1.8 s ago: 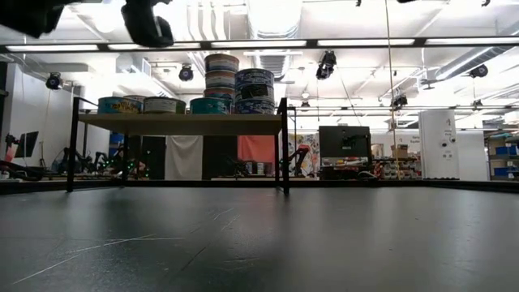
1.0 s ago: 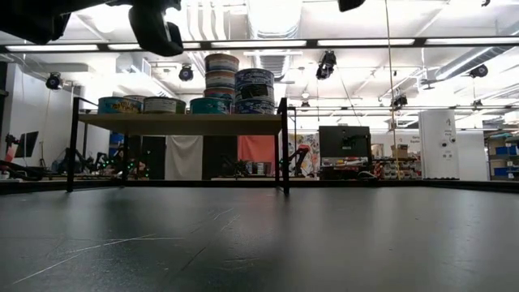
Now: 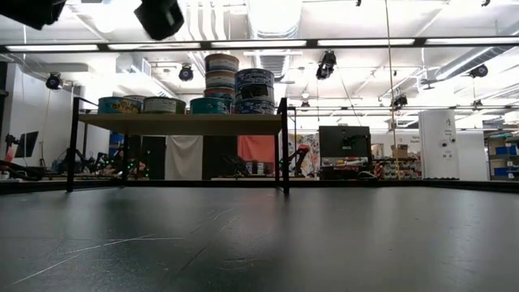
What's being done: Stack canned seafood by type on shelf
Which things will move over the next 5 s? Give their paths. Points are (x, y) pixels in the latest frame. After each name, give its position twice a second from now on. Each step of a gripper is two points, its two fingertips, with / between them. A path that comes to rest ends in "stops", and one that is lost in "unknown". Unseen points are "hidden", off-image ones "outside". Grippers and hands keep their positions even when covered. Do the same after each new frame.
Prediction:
pale green-labelled seafood can: hidden hidden (215, 39) (210, 24) (189, 22) (183, 30) (189, 42) (188, 42) (189, 42) (188, 44) (185, 45)
left gripper: (175, 16)/(170, 4) (155, 35)/(145, 9) (133, 42)/(132, 38) (115, 16)/(114, 13) (110, 6)/(109, 4) (120, 9)/(123, 5) (142, 20)/(149, 11) (158, 25)/(162, 14) (170, 34)/(173, 22) (175, 38)/(178, 25) (176, 43)/(178, 28)
right gripper: outside outside (222, 49)/(227, 30) (217, 32)/(222, 13) (199, 33)/(204, 12) (192, 39)/(197, 20) (197, 50)/(202, 31) (197, 49)/(201, 30) (197, 50)/(202, 31) (198, 53)/(203, 34) (200, 60)/(206, 40)

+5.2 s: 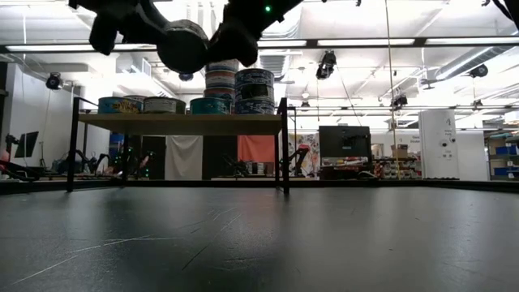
pale green-labelled seafood can: (183, 46) (156, 48) (146, 57) (139, 67) (131, 75) (132, 80) (133, 85) stops
left gripper: (177, 45)/(178, 30) (154, 48)/(150, 31) (144, 58)/(145, 41) (137, 68)/(141, 51) (130, 77)/(133, 59) (132, 84)/(135, 66) (135, 91)/(136, 72) stops
right gripper: (201, 63)/(207, 43) (231, 68)/(234, 51) (256, 56)/(256, 49) (267, 56)/(266, 52) (271, 62)/(269, 55) (271, 63)/(270, 56) stops

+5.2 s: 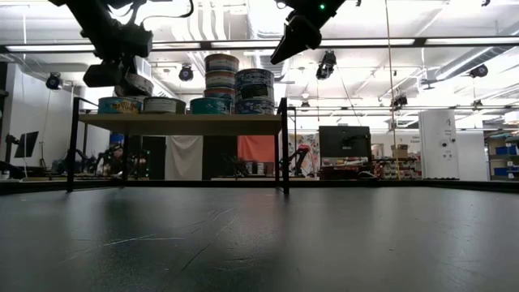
left gripper: (135, 92)/(137, 74) (135, 92)/(138, 75) (135, 92)/(138, 75) (136, 93)/(137, 76) (137, 94)/(135, 76) (138, 95)/(135, 77) (131, 92)/(128, 72) (121, 91)/(121, 74) (119, 88)/(121, 71) outside outside
right gripper: (272, 64)/(271, 59) (272, 64)/(271, 59) (272, 64)/(271, 59) (272, 64)/(271, 60) (272, 64)/(271, 60) (275, 67)/(272, 62) (276, 67)/(273, 63) (282, 71)/(280, 68) (282, 57)/(280, 54) (280, 54)/(277, 50) (276, 57)/(273, 53)

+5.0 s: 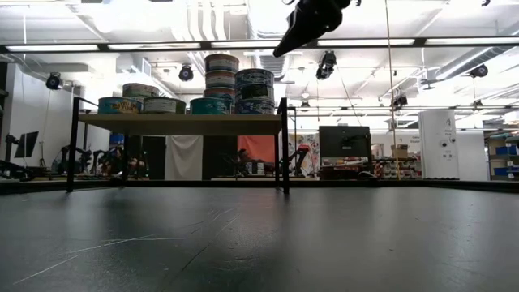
left gripper: outside outside outside (134, 7)/(133, 3) (126, 33)/(125, 29) (120, 33)/(119, 30) (123, 47)/(122, 44) (126, 55)/(125, 51) stops
right gripper: (276, 57)/(273, 53) (272, 65)/(269, 61) (276, 53)/(274, 48) (310, 36)/(309, 32) (347, 36)/(347, 31) (388, 35)/(388, 30) (405, 48)/(406, 43) (410, 54)/(411, 49) stops

